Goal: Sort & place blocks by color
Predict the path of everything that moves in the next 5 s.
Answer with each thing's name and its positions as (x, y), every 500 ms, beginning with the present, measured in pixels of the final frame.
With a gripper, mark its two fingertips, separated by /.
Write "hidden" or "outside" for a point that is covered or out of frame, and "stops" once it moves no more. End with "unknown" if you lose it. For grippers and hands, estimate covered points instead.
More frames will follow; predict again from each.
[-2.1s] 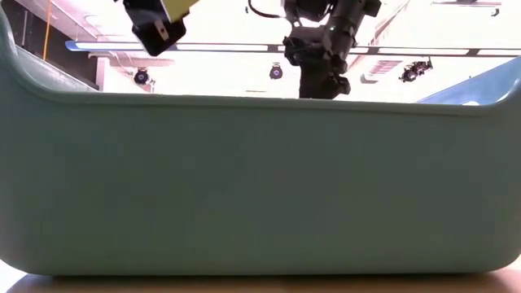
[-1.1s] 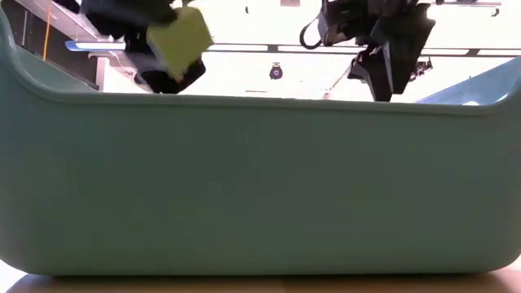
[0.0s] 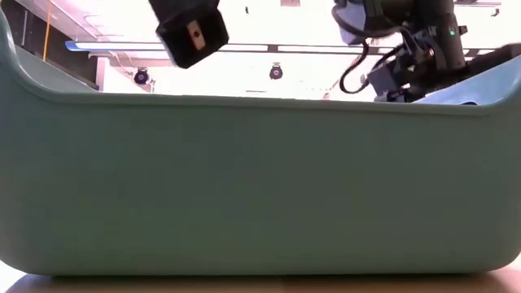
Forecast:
robot's left gripper: outside (246, 25)/outside (245, 67)/(245, 52) (236, 72)/(237, 63) (219, 89)/(222, 83) (209, 96)/(213, 91) (196, 109)/(202, 106) (188, 139)/(196, 136) (185, 141)/(193, 139) (180, 144)/(188, 142) (189, 105)/(196, 103)
robot's right gripper: (472, 151)/(436, 153) (473, 192)/(438, 188) (465, 198)/(452, 197) (420, 180)/(414, 180) (353, 141)/(355, 141) (300, 107)/(304, 108) (284, 113)/(288, 115) (289, 140)/(293, 142) (295, 149)/(301, 151) stops

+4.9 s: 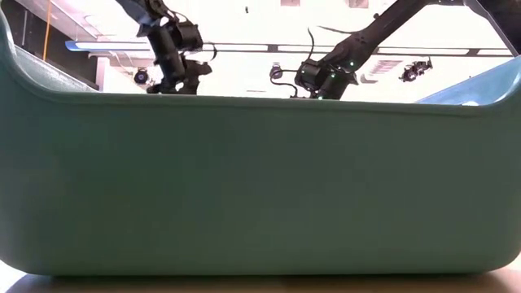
robot's left gripper: (188, 114)/(195, 111) (188, 93)/(194, 92) (179, 133)/(184, 132) (173, 150)/(176, 152) (173, 140)/(181, 141) (170, 162)/(179, 164) (169, 160)/(178, 162) (165, 163)/(175, 165) (164, 169)/(172, 171) (159, 170)/(167, 173) (160, 169)/(168, 171)

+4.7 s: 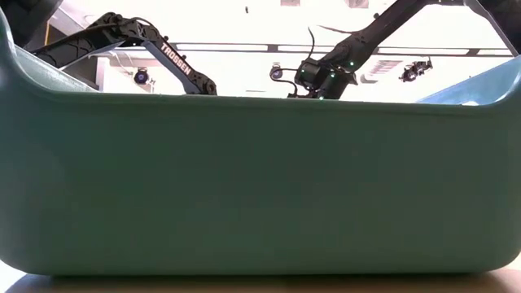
robot's left gripper: (159, 170)/(167, 173) (158, 169)/(166, 172) (158, 170)/(165, 174) (172, 173)/(177, 176) (174, 173)/(180, 175) (182, 156)/(187, 157) (184, 157)/(188, 156) (169, 165)/(172, 165) (174, 170)/(176, 170) (173, 176)/(175, 175) (172, 180)/(174, 181)

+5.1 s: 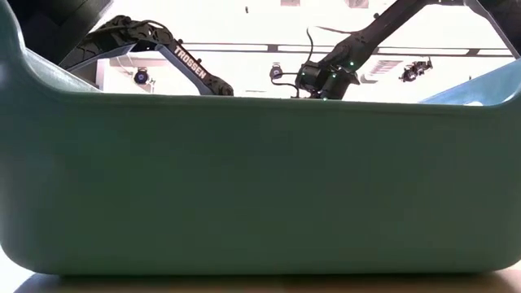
yellow block: hidden hidden (211, 97) (215, 73) (223, 32) (228, 7) (230, 3) hidden hidden hidden hidden
robot's left gripper: (171, 180)/(173, 180) (175, 166)/(176, 166) (196, 119)/(197, 118) (216, 74)/(215, 70) (221, 48)/(218, 40) outside (226, 9)/outside (238, 67)/(239, 48) (243, 83)/(245, 50) (257, 49)/(256, 19) (236, 19)/(236, 5)
robot's right gripper: (299, 151)/(304, 153) (301, 134)/(306, 137) (308, 133)/(316, 137) (325, 130)/(333, 134) (362, 122)/(364, 121) (368, 96)/(372, 94) (377, 61)/(384, 64) (397, 25)/(402, 35) (398, 23)/(403, 32) (398, 20)/(405, 30) (410, 32)/(421, 39)

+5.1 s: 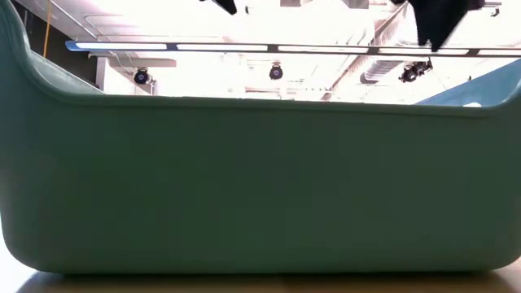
red block: hidden hidden hidden hidden hidden hidden hidden hidden (313, 92) (286, 91) hidden
robot's left gripper: (234, 15)/(234, 2) (228, 27)/(230, 18) (227, 30)/(230, 21) (221, 33)/(225, 23) (221, 33)/(225, 23) (219, 41)/(223, 35) (210, 54)/(212, 52) (197, 63)/(201, 62) (192, 66)/(197, 65) stops
robot's right gripper: (422, 48)/(434, 53) (478, 69)/(482, 84) outside outside outside outside outside (392, 113)/(395, 117) (298, 87)/(301, 93) (283, 112)/(285, 117) (289, 145)/(293, 149)

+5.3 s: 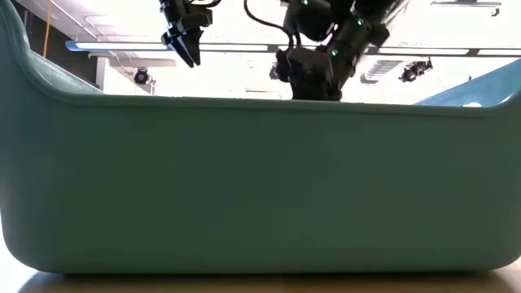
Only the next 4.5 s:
robot's right gripper: (287, 134)/(293, 142) (309, 117)/(312, 120) (357, 135)/(358, 132) (386, 150)/(395, 147) (398, 153)/(414, 152) (407, 161)/(427, 159) (409, 178)/(430, 178) (408, 183)/(418, 184) (363, 144)/(371, 145) (311, 99)/(316, 102)

